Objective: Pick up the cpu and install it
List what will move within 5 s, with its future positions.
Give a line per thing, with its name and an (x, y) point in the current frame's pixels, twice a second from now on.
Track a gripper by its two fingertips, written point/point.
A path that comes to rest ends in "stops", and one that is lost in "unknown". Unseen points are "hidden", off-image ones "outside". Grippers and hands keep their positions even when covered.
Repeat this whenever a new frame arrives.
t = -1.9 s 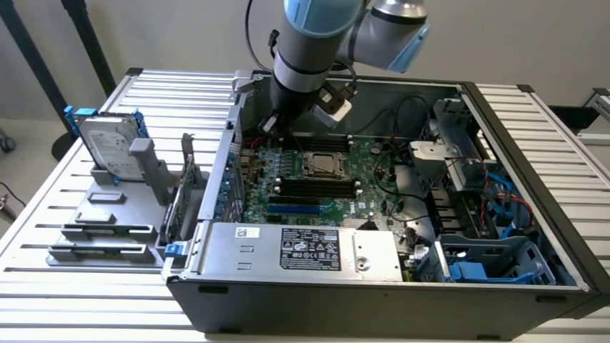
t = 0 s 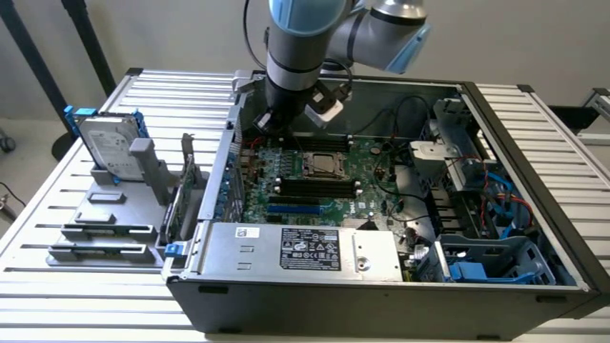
metal CPU socket lever: (296, 140) (297, 140) (297, 140) (298, 140) (300, 140) (301, 140) (302, 140) (304, 139) (307, 140) (314, 142) (315, 142)
gripper: (282, 131)/(282, 131) (283, 130)/(284, 130) (285, 130)/(285, 130) (287, 129)/(287, 129) (289, 129)/(289, 129) (290, 129)/(290, 129) (293, 129)/(293, 129) (296, 129)/(296, 128) (302, 128)/(302, 128) (307, 129)/(308, 129) (308, 131)/(308, 131)

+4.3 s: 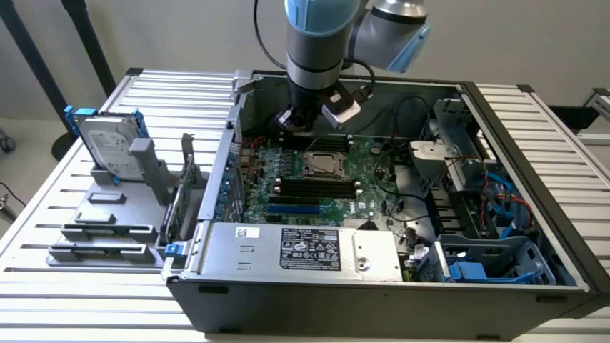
gripper: (306, 128)/(307, 128) (308, 130)/(308, 130) (309, 131)/(309, 131) (310, 133)/(310, 132) (310, 135)/(310, 135) (307, 136)/(308, 136) (308, 137)/(308, 137) (308, 139)/(308, 139) (308, 141)/(308, 141) stops

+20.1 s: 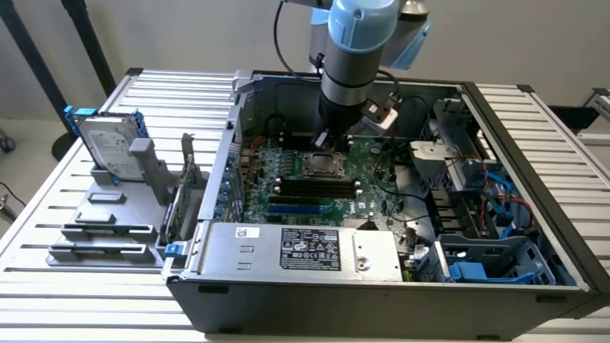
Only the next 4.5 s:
gripper: (332, 149)/(332, 149) (329, 149)/(329, 149) (326, 149)/(326, 149) (322, 150)/(322, 150) (319, 152)/(319, 152) (316, 156)/(317, 156) (315, 159)/(315, 159) (312, 161)/(312, 161) (309, 162)/(310, 162) (307, 164)/(307, 164)

